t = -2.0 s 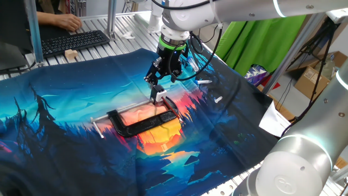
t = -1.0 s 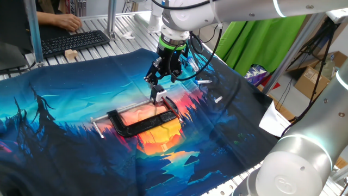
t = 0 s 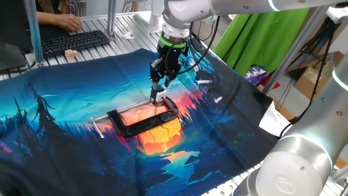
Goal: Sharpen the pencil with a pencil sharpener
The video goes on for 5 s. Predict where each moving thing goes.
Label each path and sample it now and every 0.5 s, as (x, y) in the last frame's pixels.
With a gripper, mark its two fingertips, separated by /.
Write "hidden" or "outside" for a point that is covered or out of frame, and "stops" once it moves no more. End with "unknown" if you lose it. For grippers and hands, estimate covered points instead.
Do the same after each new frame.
gripper: (153, 88)/(167, 86) (159, 88)/(162, 88) (159, 87)/(159, 87) (156, 84)/(156, 84) (152, 81)/(156, 81) (151, 77)/(155, 76) (149, 76)/(153, 75) (141, 78)/(141, 78) (138, 83)/(138, 83) stops

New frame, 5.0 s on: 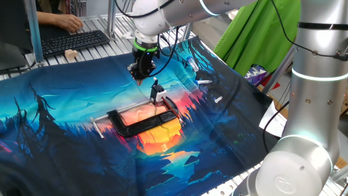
gripper: (138, 85)/(138, 85) (137, 85)/(137, 85) (138, 85)/(138, 85) (136, 85)/(136, 85) (129, 90)/(133, 89) (128, 92)/(132, 91) (128, 91)/(132, 90) (130, 89)/(130, 89) (134, 84)/(134, 84) (142, 81)/(142, 81) (146, 82)/(146, 82)

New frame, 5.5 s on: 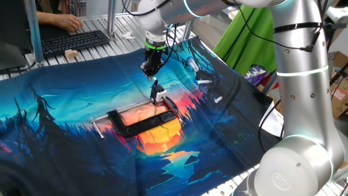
gripper: (149, 81)/(149, 81) (152, 82)/(152, 82) (152, 82)/(152, 82) (152, 82)/(152, 82) (155, 82)/(155, 82) (158, 82)/(158, 82) (157, 82)/(157, 82) (152, 81)/(152, 81) (141, 84)/(141, 84) (132, 88)/(132, 88) (135, 84)/(135, 84)

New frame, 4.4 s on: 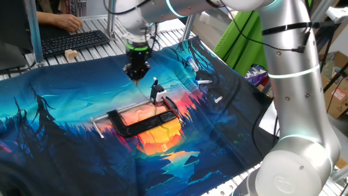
gripper: (134, 86)/(134, 86) (133, 87)/(133, 87) (139, 80)/(141, 80) (148, 76)/(152, 75) (153, 75)/(157, 74) (152, 77)/(155, 76) (152, 78)/(155, 77) stops

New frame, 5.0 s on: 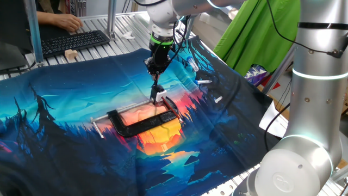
gripper: (153, 80)/(155, 80) (152, 81)/(154, 80) (151, 82)/(152, 81) (148, 83)/(150, 83) (146, 85)/(148, 84) (145, 86)/(147, 86) (143, 87)/(145, 87) stops

